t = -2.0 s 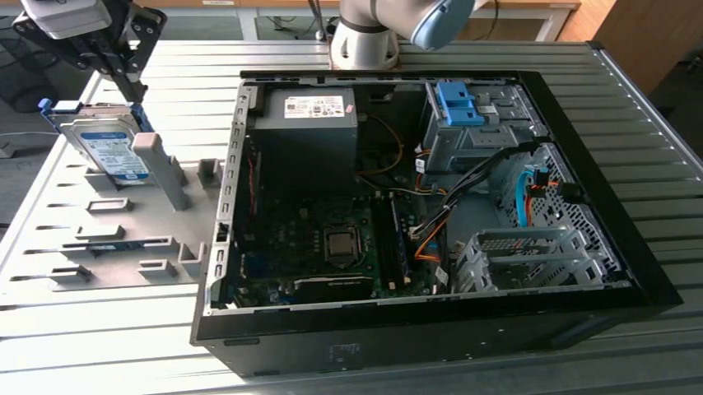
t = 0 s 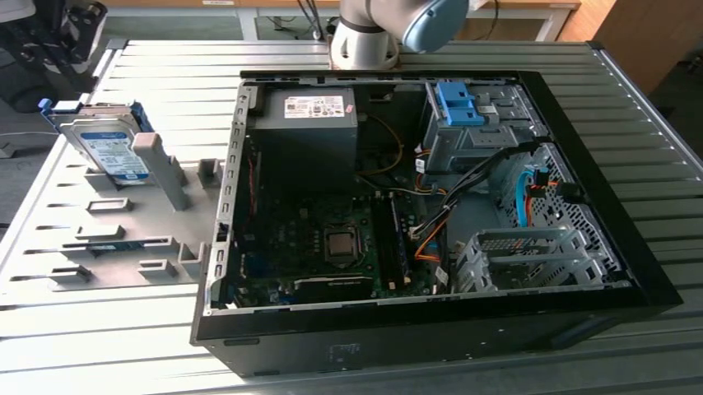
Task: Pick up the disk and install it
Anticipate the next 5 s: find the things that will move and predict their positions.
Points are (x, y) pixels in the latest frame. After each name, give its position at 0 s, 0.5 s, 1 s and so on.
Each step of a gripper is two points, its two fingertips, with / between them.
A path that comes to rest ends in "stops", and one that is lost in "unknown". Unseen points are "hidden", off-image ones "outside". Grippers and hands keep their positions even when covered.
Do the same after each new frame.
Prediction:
black robot gripper: (79, 93)/(89, 91) (71, 92)/(81, 90) (63, 91)/(73, 88) (56, 90)/(65, 87) (48, 89)/(57, 86) stops

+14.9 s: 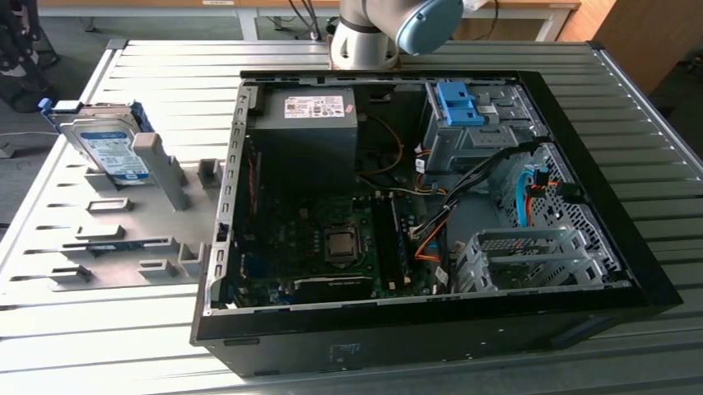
black robot gripper: (49, 100)/(55, 93) (50, 101)/(56, 93) (51, 103)/(58, 93) (51, 106)/(61, 94) (51, 111)/(65, 96) (53, 115)/(68, 97) (54, 117)/(71, 99) (56, 120)/(73, 100) (58, 123)/(75, 102) (60, 127)/(77, 105) (65, 131)/(79, 109)

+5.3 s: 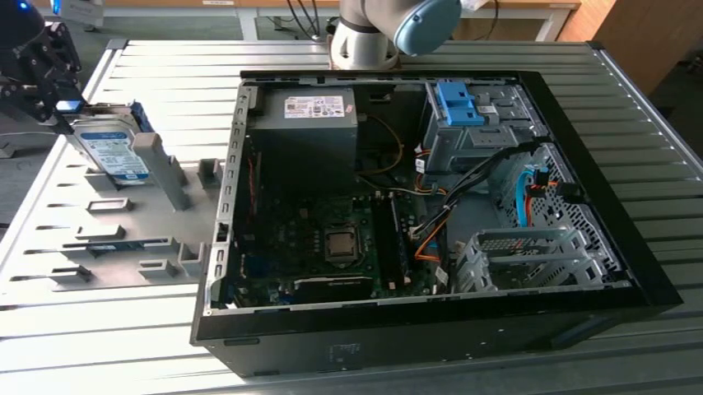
black robot gripper: (67, 134)/(80, 112) (70, 135)/(82, 114) (71, 136)/(83, 115) (72, 136)/(84, 116) (72, 137)/(85, 117) (72, 138)/(85, 118) (72, 140)/(85, 119) (72, 140)/(85, 120) (74, 142)/(85, 121) (75, 143)/(85, 124) (78, 142)/(84, 128)

